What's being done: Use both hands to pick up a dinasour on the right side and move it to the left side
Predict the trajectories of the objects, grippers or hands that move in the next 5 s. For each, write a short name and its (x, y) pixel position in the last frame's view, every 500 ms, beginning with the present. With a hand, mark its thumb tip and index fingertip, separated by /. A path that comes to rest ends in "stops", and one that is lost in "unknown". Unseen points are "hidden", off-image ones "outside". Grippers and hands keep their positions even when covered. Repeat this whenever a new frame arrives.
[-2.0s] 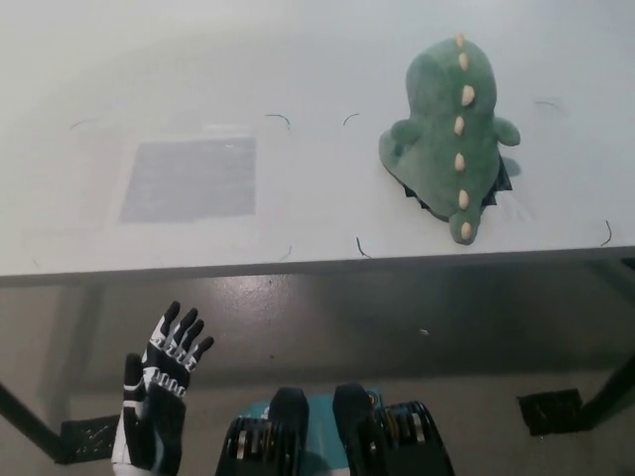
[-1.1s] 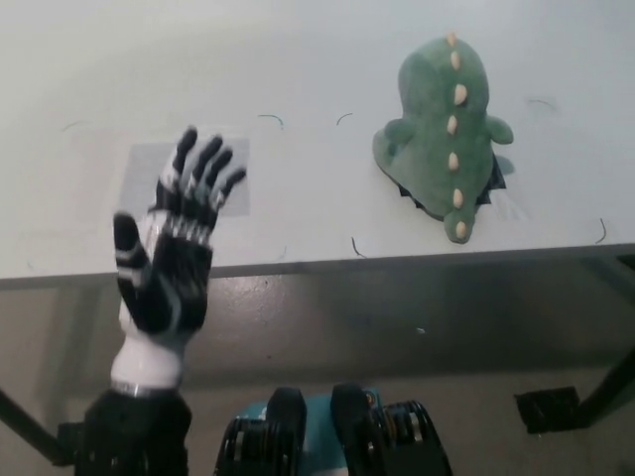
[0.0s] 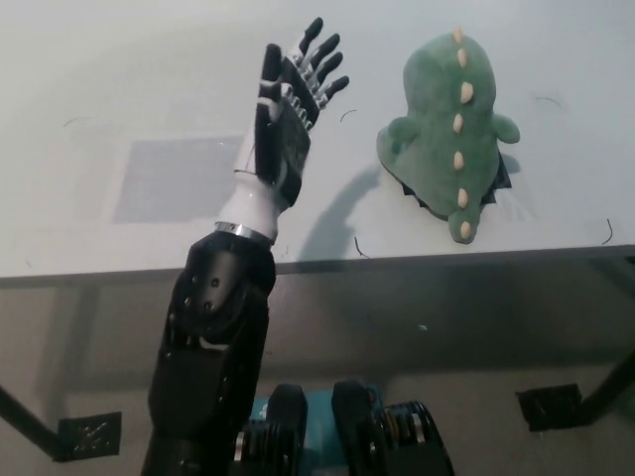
green plush dinosaur: (451, 136) (451, 136) (451, 136) (451, 136) (451, 136) (451, 136) (451, 136) (451, 136) (451, 136) (449, 133) (437, 126)
left robot hand: (273, 46)/(319, 20) (327, 0)/(355, 0) (361, 0)/(382, 0) (377, 0)/(394, 1) (354, 0)/(368, 7) (343, 15)/(351, 36) (347, 34)/(352, 64) (354, 53)/(359, 85) (355, 71)/(359, 103) (354, 80)/(357, 111) (364, 80)/(366, 111)
right robot hand: outside (598, 79)/(633, 22) (583, 34)/(627, 0) (567, 21)/(613, 0) (571, 42)/(617, 0) (564, 70)/(610, 20) (545, 87)/(589, 41) (527, 103)/(569, 59) (505, 131)/(548, 90) (491, 140)/(534, 103) (470, 135)/(513, 101)

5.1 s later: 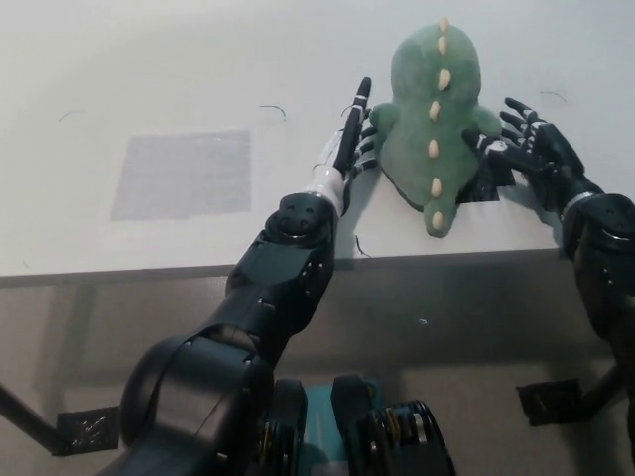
green plush dinosaur: (434, 125) (443, 110) (451, 105) (444, 106) (417, 110) (353, 115) (288, 131) (246, 149) (215, 158) (197, 158) (211, 158)
left robot hand: (367, 79)/(369, 111) (391, 73)/(395, 107) (412, 73)/(410, 107) (405, 76)/(403, 110) (378, 81)/(377, 114) (316, 88)/(318, 122) (244, 121)/(250, 152) (198, 146)/(208, 175) (167, 155)/(181, 184) (146, 157)/(160, 183) (115, 162)/(135, 172)
right robot hand: (464, 134)/(507, 100) (474, 106)/(497, 79) (487, 96)/(500, 69) (478, 98)/(492, 69) (447, 107)/(462, 75) (378, 117)/(394, 81) (290, 171)/(321, 97) (248, 197)/(279, 114) (222, 207)/(248, 123) (205, 208)/(228, 122) (255, 180)/(278, 95)

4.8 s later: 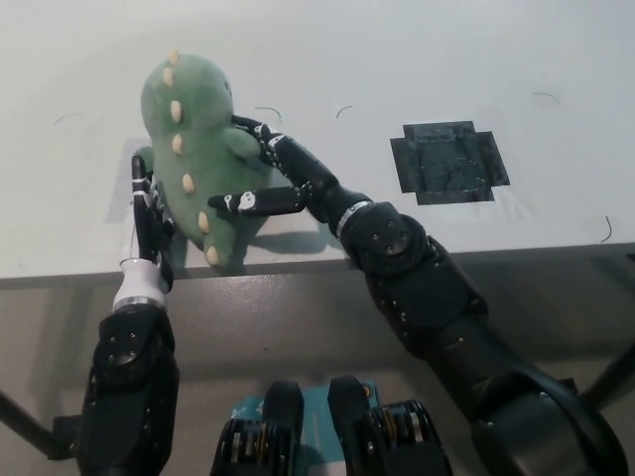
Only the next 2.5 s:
green plush dinosaur: (200, 156) (226, 162) (226, 162) (226, 162) (229, 163) (231, 165)
left robot hand: (137, 158)/(151, 176) (83, 170)/(110, 167) (75, 192)/(103, 180) (105, 243)/(134, 213) (125, 297)/(154, 256) (125, 353)/(154, 306)
right robot hand: (209, 201)/(232, 118) (322, 148)/(347, 61) (409, 151)/(440, 52) (498, 215)/(535, 104) (566, 281)/(609, 167) (599, 348)/(633, 241)

